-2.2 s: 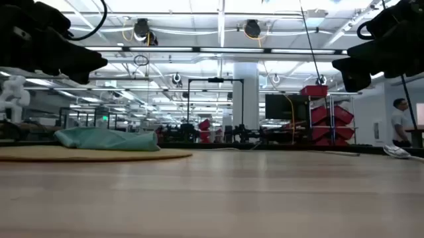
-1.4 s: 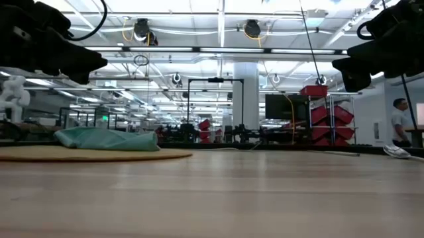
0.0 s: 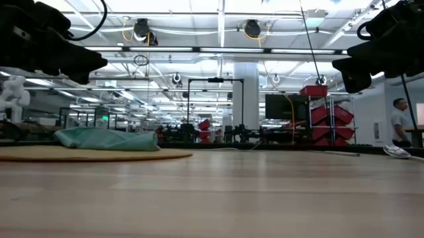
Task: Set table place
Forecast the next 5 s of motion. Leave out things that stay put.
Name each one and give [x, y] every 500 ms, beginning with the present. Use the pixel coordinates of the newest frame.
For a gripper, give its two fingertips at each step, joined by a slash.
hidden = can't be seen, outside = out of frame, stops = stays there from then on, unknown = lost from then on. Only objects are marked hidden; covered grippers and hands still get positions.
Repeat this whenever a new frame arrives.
robot's left gripper: [106, 63]/[100, 59] [106, 62]/[100, 58] [111, 8]/[109, 1] [124, 24]/[126, 21] [133, 46]/[136, 45] [127, 82]/[128, 80] [122, 126]/[122, 126] [127, 146]/[127, 146] [113, 137]/[105, 131] [127, 154]/[120, 157] [125, 167]/[120, 173]
robot's right gripper: [345, 55]/[333, 66] [345, 55]/[332, 65] outside/[317, 12] [284, 24]/[286, 33] [250, 41]/[254, 49] [231, 73]/[235, 81] [225, 80]/[229, 88] stops

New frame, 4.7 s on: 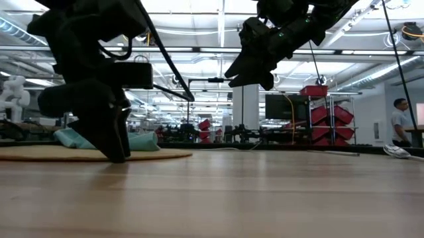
round woven placemat: [83, 153] [85, 154] [115, 140] [150, 145] [173, 165] [178, 183] [177, 183] [184, 182] [190, 181] stops
teal cloth napkin: [107, 139] [109, 140] hidden hidden hidden [171, 144] stops
robot's left gripper: [128, 162]/[122, 169] [122, 170]/[122, 170] [174, 117]/[174, 117] [225, 120]/[225, 120] [284, 112]/[284, 110] [279, 126]/[283, 111] [238, 165]/[239, 162] [269, 95]/[271, 85] [159, 68]/[158, 70] [154, 92]/[154, 92] [182, 95]/[181, 94]
robot's right gripper: [226, 77]/[229, 86] [226, 77]/[229, 86] [234, 48]/[237, 58] [252, 15]/[253, 27] [253, 16]/[254, 28] [253, 16]/[254, 29] [255, 20]/[256, 32] [255, 20]/[256, 32] [257, 44]/[258, 55] [281, 79]/[282, 88] [312, 65]/[313, 75]

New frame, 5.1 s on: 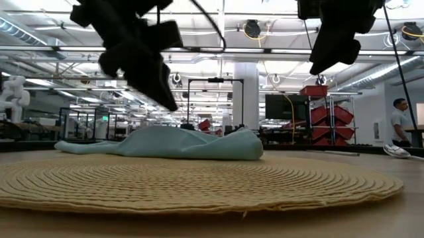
teal cloth napkin: [174, 144] [174, 144] [174, 143] [161, 138] [130, 132] [126, 133] stops
robot's left gripper: [176, 111]/[173, 111] [170, 122]/[166, 125] [163, 140]/[159, 143] [168, 101]/[168, 101] [131, 87]/[131, 87] [130, 95]/[131, 96] [130, 89]/[134, 95] [195, 46]/[198, 39] [273, 62]/[278, 40] [305, 3]/outside outside
robot's right gripper: [312, 64]/[313, 74] [308, 67]/[308, 76] [307, 67]/[308, 77] [307, 68]/[307, 77] [306, 68]/[306, 77] [303, 65]/[303, 75] [302, 63]/[302, 73] [337, 61]/[334, 74] outside outside outside

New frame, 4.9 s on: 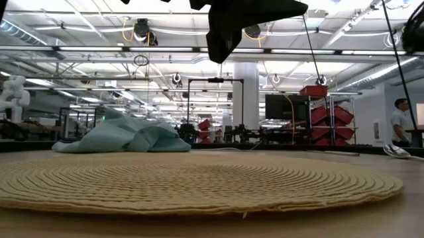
glazed ceramic plate: hidden hidden hidden hidden [384, 100] [316, 120] [212, 147] [180, 159] [185, 161] stops
robot's left gripper: outside outside outside outside [257, 21]/outside [195, 24]/[198, 12] [182, 19]/[184, 6] [170, 10]/outside [170, 9]/outside [158, 48]/[157, 39] [160, 54]/[160, 45]
robot's right gripper: outside outside outside outside outside [336, 84]/[336, 84] [255, 101]/[255, 101] [247, 138]/[247, 138] [242, 130]/[250, 143] [265, 118]/[274, 129] [267, 138]/[276, 150]

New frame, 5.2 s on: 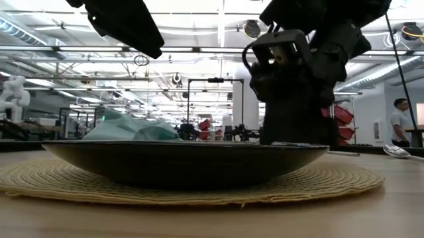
round woven placemat: [187, 177] [178, 180] [177, 171] [173, 172] [170, 177] [176, 184] [193, 182] [200, 178] [201, 174] [197, 175] [199, 172]
glazed ceramic plate: [185, 163] [164, 154] [159, 96] [167, 117] [175, 144] [179, 154] [200, 156] [204, 147] [195, 131] [195, 146] [197, 153]
robot's left gripper: [160, 54]/[160, 45] [159, 54]/[159, 45] [158, 53]/[158, 44] [155, 51]/[153, 41] [153, 50]/[152, 41] [153, 50]/[151, 40] [152, 49]/[150, 39] stops
robot's right gripper: [266, 146]/[276, 159] [251, 126]/[251, 126] [219, 76]/[219, 76] [230, 97]/[230, 97] [232, 129]/[232, 129] [242, 150]/[242, 150] [262, 159]/[262, 160] [247, 115]/[247, 115] [236, 100]/[236, 100] [242, 127]/[242, 127] [245, 146]/[245, 146]

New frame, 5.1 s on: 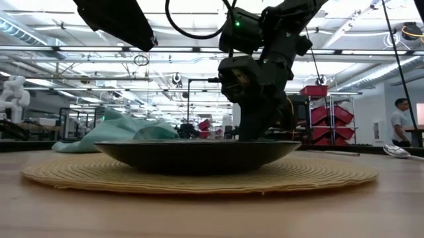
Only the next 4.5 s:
teal cloth napkin: [126, 136] [126, 136] [126, 136] [126, 136] [126, 136] [131, 130] [136, 125] [150, 113] [166, 98] [164, 107]
robot's left gripper: [151, 47]/[148, 36] [151, 47]/[148, 36] [162, 37]/[162, 35] [161, 57]/[164, 58] [164, 106]/[168, 110] [152, 122]/[155, 127] [153, 127]/[153, 127] [164, 23]/[164, 23] [147, 25]/[147, 25] [181, 31]/[181, 31]
robot's right gripper: [246, 147]/[246, 147] [243, 142]/[253, 149] [244, 81]/[249, 91] [276, 80]/[278, 83] [266, 103]/[269, 103] [261, 103]/[265, 103] [260, 102]/[265, 102] [224, 62]/[226, 68] [217, 45]/[218, 53] [196, 45]/[199, 53]

